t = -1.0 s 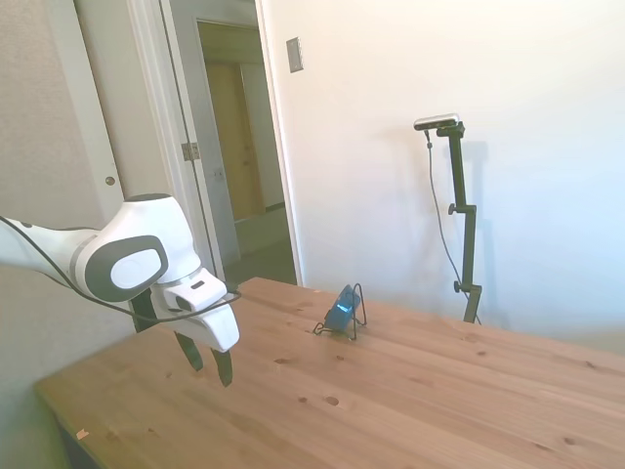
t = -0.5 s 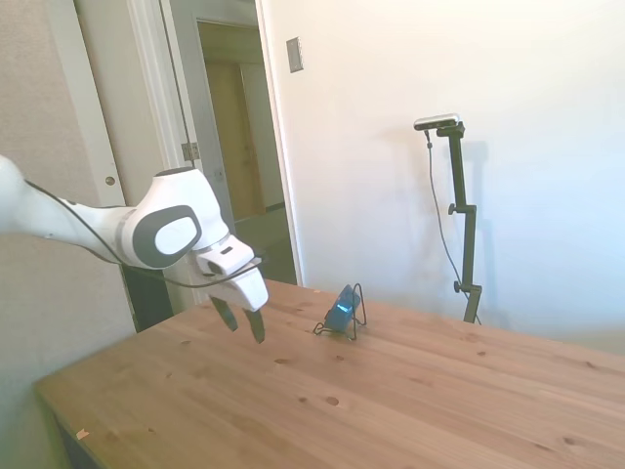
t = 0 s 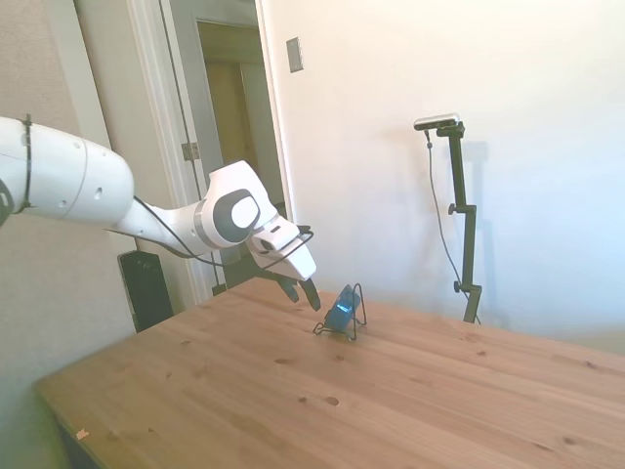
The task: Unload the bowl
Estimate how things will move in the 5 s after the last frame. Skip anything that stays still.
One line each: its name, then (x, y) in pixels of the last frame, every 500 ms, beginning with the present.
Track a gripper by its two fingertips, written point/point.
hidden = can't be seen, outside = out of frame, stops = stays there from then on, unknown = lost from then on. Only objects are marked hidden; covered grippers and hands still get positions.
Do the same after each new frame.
blue bowl: (342, 309) (342, 309) (342, 309) (342, 309) (341, 307) (341, 306) (341, 305) (313, 312) (285, 319) (271, 340) (260, 364)
gripper: (316, 308)/(296, 300) (338, 301)/(321, 295) (350, 308)/(335, 303) (355, 308)/(341, 303) (352, 308)/(342, 305) (349, 308)/(346, 307) (346, 305)/(346, 305) (323, 296)/(323, 296) (294, 320)/(294, 320) (269, 378)/(269, 378) (269, 382)/(269, 382)

